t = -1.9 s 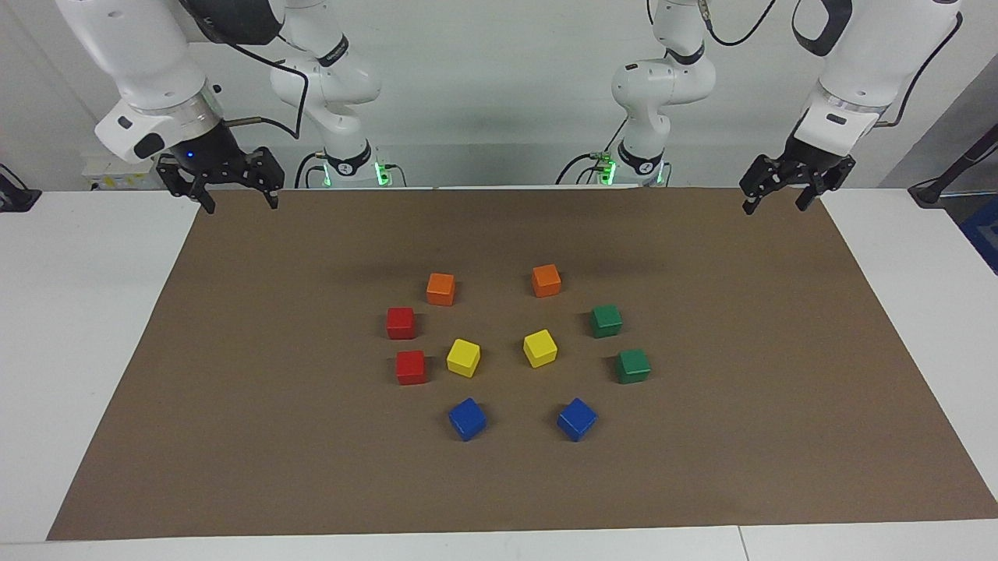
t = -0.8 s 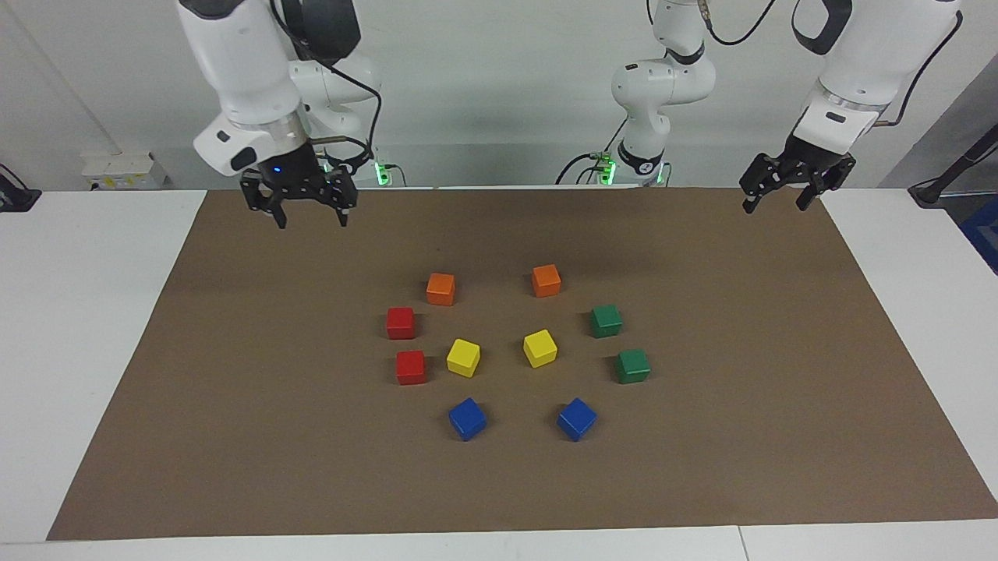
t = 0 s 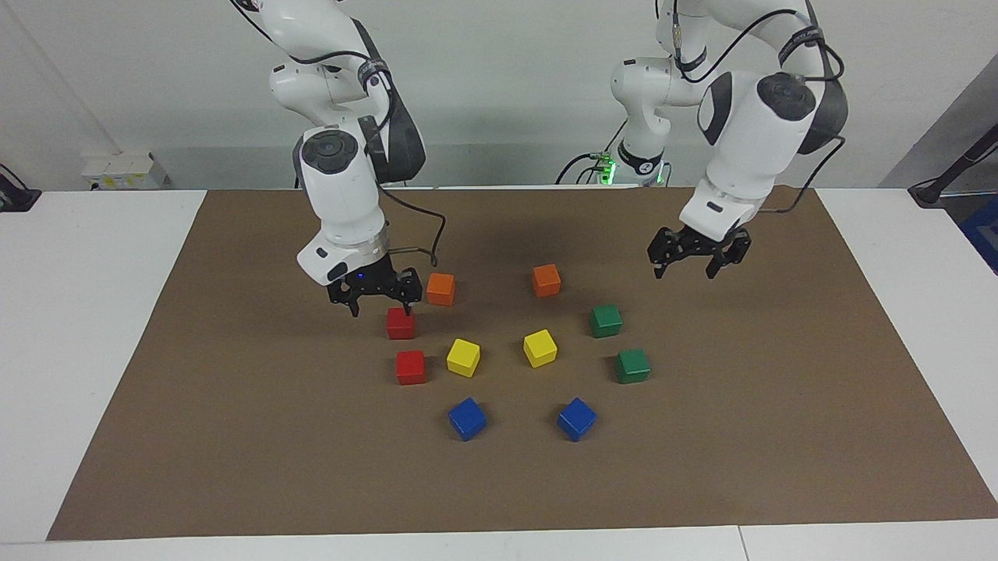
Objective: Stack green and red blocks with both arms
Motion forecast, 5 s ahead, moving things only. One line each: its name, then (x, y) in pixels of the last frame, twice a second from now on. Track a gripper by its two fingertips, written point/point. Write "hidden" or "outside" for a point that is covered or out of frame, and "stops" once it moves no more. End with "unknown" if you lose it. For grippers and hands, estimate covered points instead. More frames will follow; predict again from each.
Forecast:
red block: (401, 323) (401, 323) (401, 323) (401, 323) (401, 323) (401, 323) (384, 317) (283, 328) (277, 339) (279, 346) (285, 347)
green block: (607, 319) (607, 319) (607, 319) (607, 319) (607, 319) (607, 319) (617, 321) (728, 302) (762, 298) (776, 295) (772, 293)
robot's left gripper: (663, 273)/(711, 273) (617, 313)/(660, 315) (599, 327)/(641, 329) (595, 329)/(636, 331) (591, 329)/(631, 330) (594, 331)/(618, 331) (606, 332)/(630, 332) (717, 311)/(743, 309) (779, 297)/(804, 297) (767, 302)/(790, 302) (764, 302)/(787, 301)
robot's right gripper: (357, 313)/(406, 312) (363, 319)/(409, 318) (374, 318)/(418, 317) (376, 319)/(420, 317) (377, 321)/(420, 319) (381, 326)/(420, 324) (374, 321)/(400, 320) (266, 330)/(294, 329) (267, 343)/(295, 342) (266, 349)/(293, 347) (272, 351)/(299, 349)

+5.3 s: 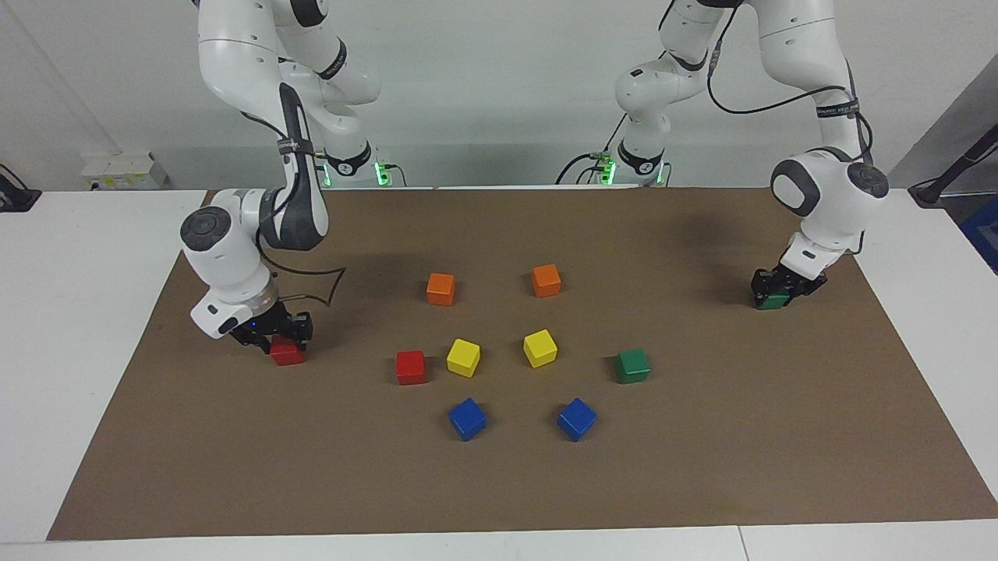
red block: (410, 366) (410, 366) (410, 366) (410, 366) (410, 366) (410, 366) (410, 366) (410, 366) (399, 360) (339, 333) (283, 315)
green block: (632, 365) (632, 365) (632, 365) (632, 365) (632, 365) (632, 365) (632, 365) (629, 365) (674, 350) (761, 315) (799, 292)
robot's left gripper: (761, 304)/(784, 303) (758, 303)/(794, 304) (766, 308)/(810, 308) (676, 335)/(719, 331) (622, 355)/(665, 350) (618, 366)/(662, 362) (613, 370)/(656, 368) (613, 372)/(638, 371) (645, 365)/(671, 362) (762, 310)/(789, 310) (785, 298)/(810, 300)
robot's right gripper: (271, 351)/(300, 349) (248, 331)/(295, 328) (283, 303)/(337, 304) (340, 334)/(393, 335) (363, 358)/(414, 358) (380, 367)/(427, 366) (382, 366)/(428, 365) (383, 364)/(428, 363) (394, 362)/(420, 361) (326, 328)/(356, 327) (269, 305)/(300, 303)

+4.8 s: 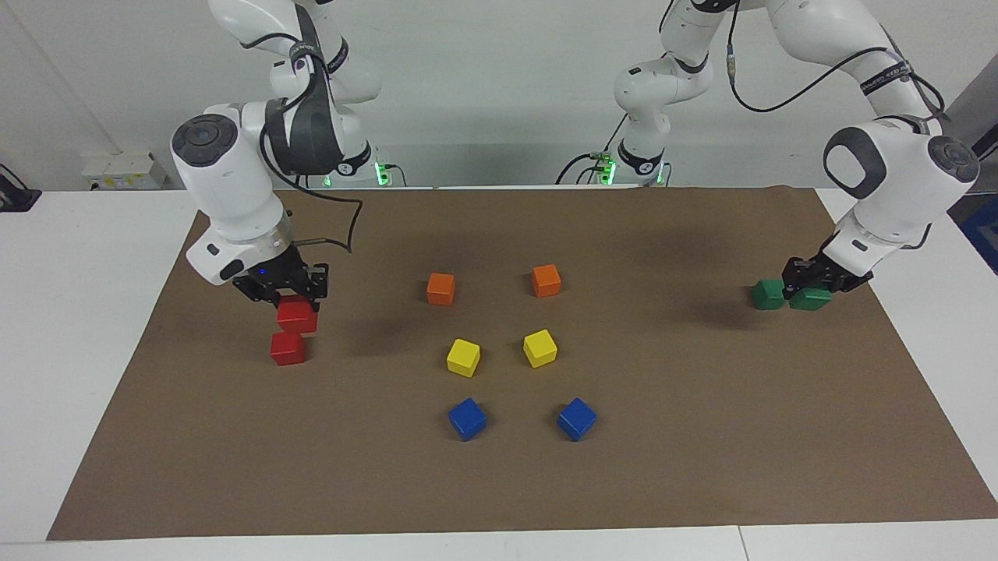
red block: (296, 315) (270, 315) (270, 323) (274, 328) stops
green block: (809, 293) (789, 291) (788, 287) stops
robot's left gripper: (789, 296)/(815, 298) (773, 296)/(797, 298) (773, 290)/(797, 292) (768, 290)/(791, 292) (767, 290)/(791, 292) (761, 285)/(803, 289) (784, 284)/(829, 288) (802, 272)/(850, 274) (786, 239)/(835, 239) (776, 213)/(825, 213) (776, 207)/(825, 205)
robot's right gripper: (285, 310)/(316, 309) (258, 310)/(287, 308) (258, 318)/(286, 316) (264, 324)/(292, 322) (265, 329)/(293, 327) (267, 332)/(294, 330) (268, 332)/(295, 330) (267, 332)/(294, 330) (266, 331)/(293, 330) (266, 331)/(294, 329) (256, 329)/(302, 326)

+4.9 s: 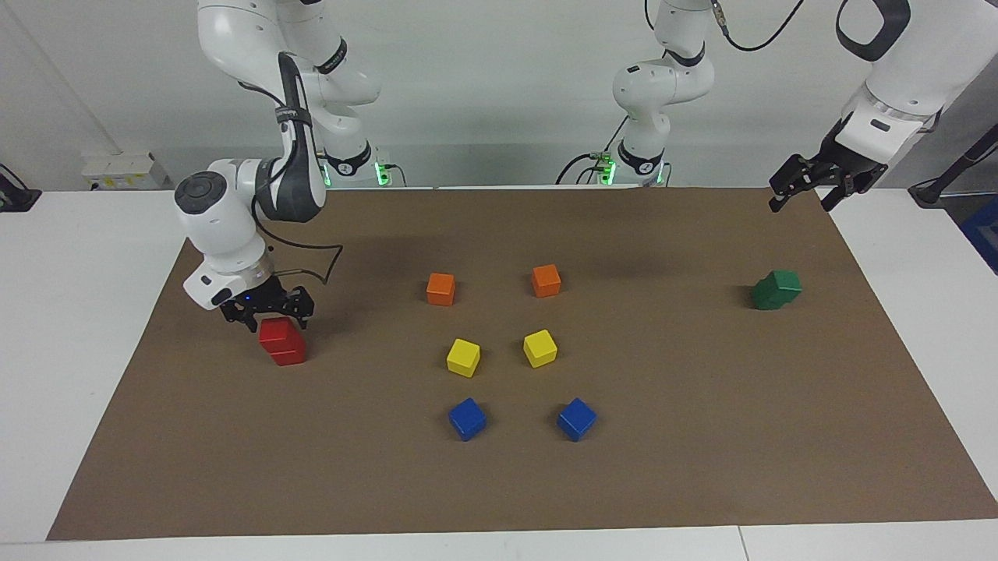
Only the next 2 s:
robot's right gripper: (256, 329)/(302, 326) (259, 323)/(305, 319) (244, 263)/(296, 259) (232, 212)/(287, 208) (221, 216)/(278, 211)

